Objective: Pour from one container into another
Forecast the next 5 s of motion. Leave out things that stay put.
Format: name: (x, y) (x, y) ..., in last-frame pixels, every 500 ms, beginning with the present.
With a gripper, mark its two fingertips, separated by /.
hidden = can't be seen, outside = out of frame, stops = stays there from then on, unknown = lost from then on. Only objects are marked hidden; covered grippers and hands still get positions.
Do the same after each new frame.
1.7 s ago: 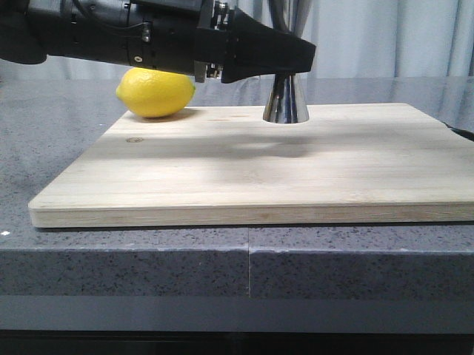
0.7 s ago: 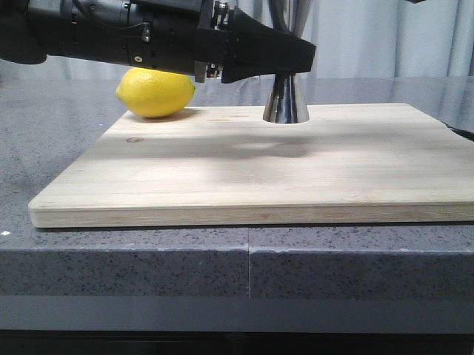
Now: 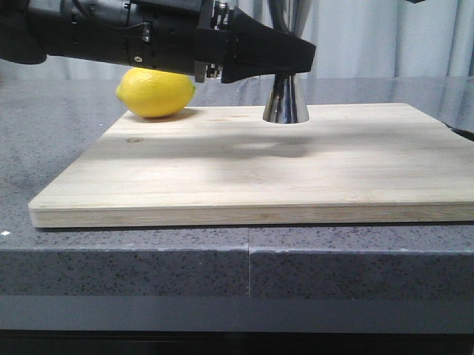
small clear glass beaker: hidden hidden hidden (387, 1) (393, 19) (402, 49) (389, 90) (383, 98) stops
robot's right gripper: outside outside outside outside (350, 30)/(376, 15) (390, 48)/(417, 42) (366, 95)/(390, 90) (363, 97)/(386, 92) (361, 99)/(385, 94) (358, 109)/(384, 103) (355, 105)/(386, 98)

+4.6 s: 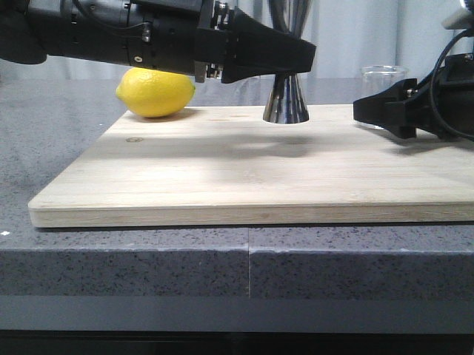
steel double-cone jigger: (287, 60) (287, 60) (287, 60) (276, 57) (262, 54) (241, 50) (243, 55) (243, 56) (242, 59) (243, 68) (250, 76)
robot's left gripper: (304, 56)/(308, 57) (304, 56)/(308, 57) (304, 56)/(308, 57) (304, 56)/(308, 57) (278, 55)/(281, 55) (258, 54)/(261, 54) (258, 61)/(261, 62) (258, 61)/(261, 62) (258, 63)/(261, 64) (258, 76)/(261, 77) (269, 82)/(272, 84)
robot's right gripper: (358, 109)/(385, 103) (354, 102)/(385, 95) (353, 88)/(390, 81) (370, 22)/(410, 15) outside outside stops

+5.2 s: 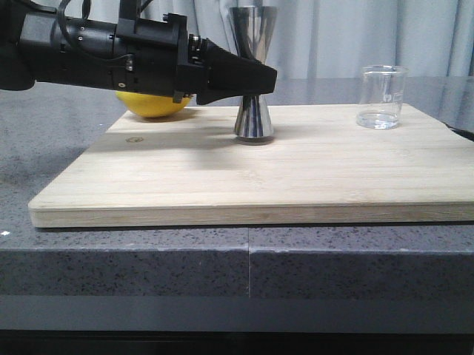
steel double-cone jigger: (253, 73) (256, 81) stops
robot's left gripper: (269, 79)/(272, 81) (269, 88)/(273, 89) (270, 90)/(273, 92) (270, 91)/(273, 93) (269, 96)/(273, 99) (267, 96)/(276, 104) (266, 91)/(276, 99) (234, 66)/(239, 74) outside outside outside

